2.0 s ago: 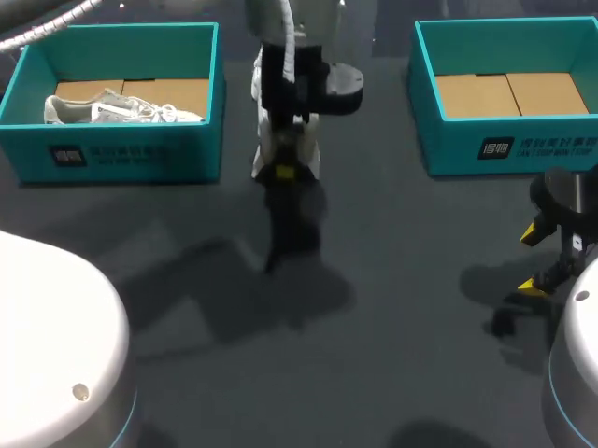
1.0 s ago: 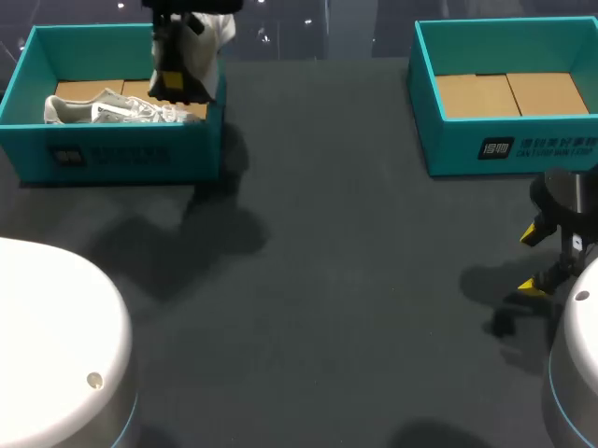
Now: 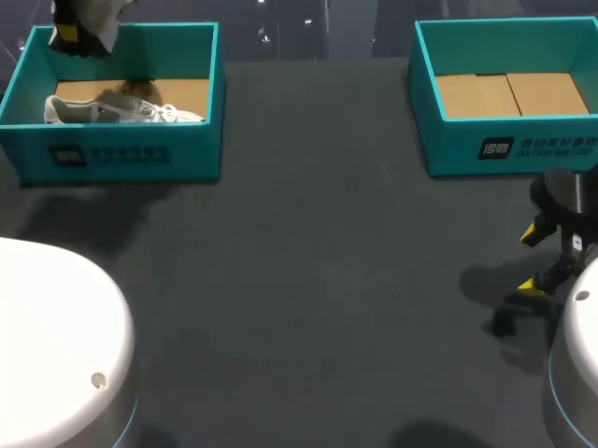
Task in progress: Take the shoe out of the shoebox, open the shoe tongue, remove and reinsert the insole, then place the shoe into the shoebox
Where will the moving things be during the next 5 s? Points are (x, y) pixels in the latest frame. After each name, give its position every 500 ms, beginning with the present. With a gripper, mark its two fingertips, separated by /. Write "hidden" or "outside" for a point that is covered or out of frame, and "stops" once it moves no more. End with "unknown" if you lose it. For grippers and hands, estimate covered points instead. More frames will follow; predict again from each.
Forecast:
beige sneaker: (97, 4) (86, 3) (75, 2) (80, 2) (91, 3) (99, 12) (106, 22) (113, 33) (119, 48) (127, 60) (132, 65)
robot's left gripper: (72, 35)/(70, 40) (48, 10)/(46, 14) (41, 1)/(36, 4) outside/(21, 2) outside outside (25, 12)/(16, 11) (38, 26)/(29, 25) (43, 47)/(34, 45) (58, 57)/(50, 56) (66, 64)/(58, 62)

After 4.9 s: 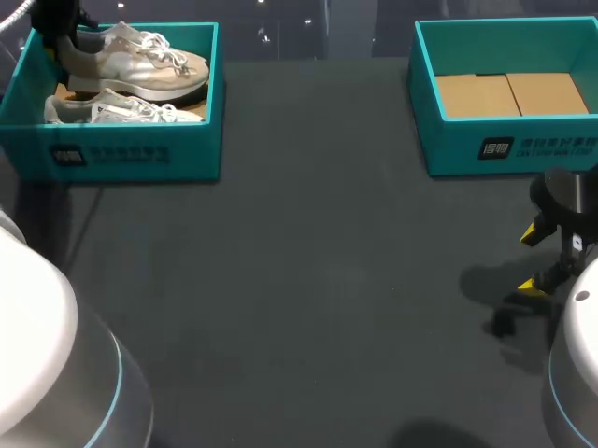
beige sneaker: (132, 63) (135, 72) stops
robot's left gripper: (64, 61)/(56, 60) (69, 70)/(62, 69) (74, 76)/(61, 74) (82, 68)/(55, 66) (84, 50)/(40, 47) (73, 57)/(27, 56) (63, 71)/(16, 70) (64, 99)/(17, 98) (68, 117)/(31, 117) (66, 131)/(39, 130) (56, 133)/(47, 133)

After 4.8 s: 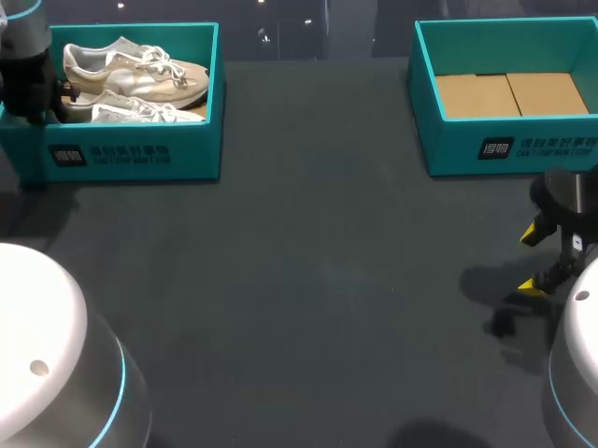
white sneaker with black logo: (123, 122) (110, 103) (97, 83) (91, 66) (95, 52) (102, 43) (167, 103) (176, 129) (251, 196) (302, 247) (319, 267)
robot's left gripper: (58, 133)/(46, 133) (50, 128)/(43, 127) (29, 101)/(22, 100) outside outside (2, 45)/outside (67, 105)/(57, 103) (67, 118)/(57, 116) (146, 180)/(137, 178) (203, 231)/(194, 229) (226, 253)/(218, 252)

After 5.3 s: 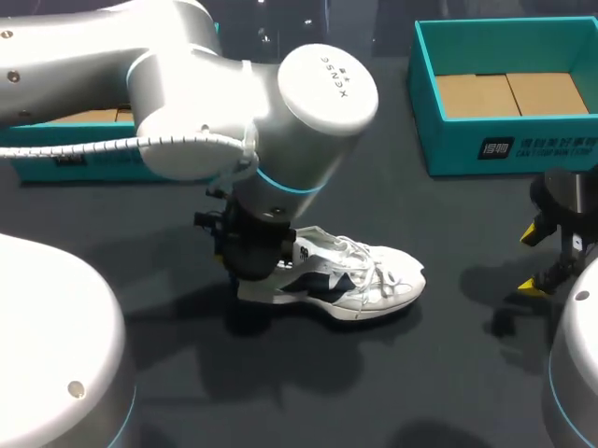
white sneaker with black logo: (326, 275) (329, 284) (335, 283) stops
robot's left gripper: (231, 260)/(223, 259) (234, 267)/(227, 266) (241, 266)/(233, 265) (247, 271)/(240, 270) (250, 277)/(241, 275) (275, 268)/(228, 266) (259, 239)/(202, 252) (233, 228)/(179, 250) (211, 232)/(168, 266) (195, 234)/(162, 275) (185, 238)/(162, 283)

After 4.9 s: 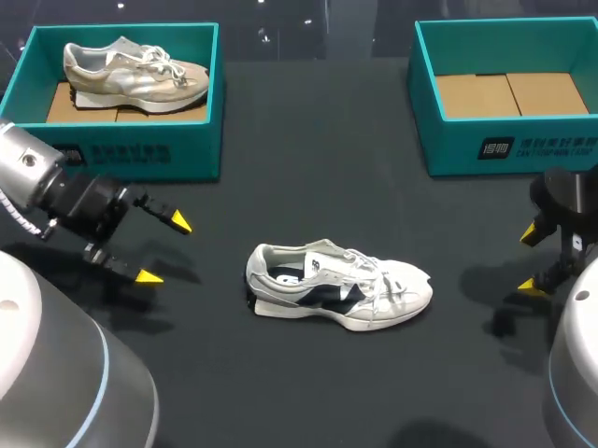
robot's left gripper: (187, 237)/(162, 282) (181, 245)/(165, 290) (180, 252)/(165, 297) (189, 256)/(176, 299) (200, 255)/(188, 297) (225, 255)/(214, 297) (245, 259)/(235, 300) (257, 263)/(247, 304) (267, 263)/(260, 303) (277, 264)/(270, 305) (290, 267)/(282, 309)

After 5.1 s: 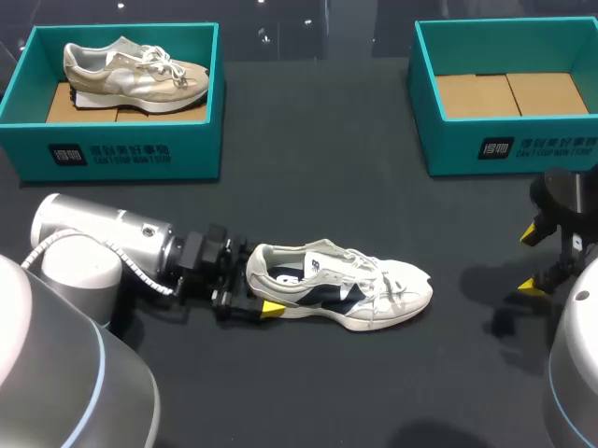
robot's right gripper: (523, 293)/(524, 250) (523, 293)/(524, 250) (523, 293)/(524, 250) (523, 293)/(524, 250) (467, 270)/(494, 237) (407, 250)/(457, 228) (385, 245)/(440, 227) (324, 262)/(384, 250) (305, 261)/(363, 248) (299, 265)/(354, 253) (298, 267)/(350, 254)

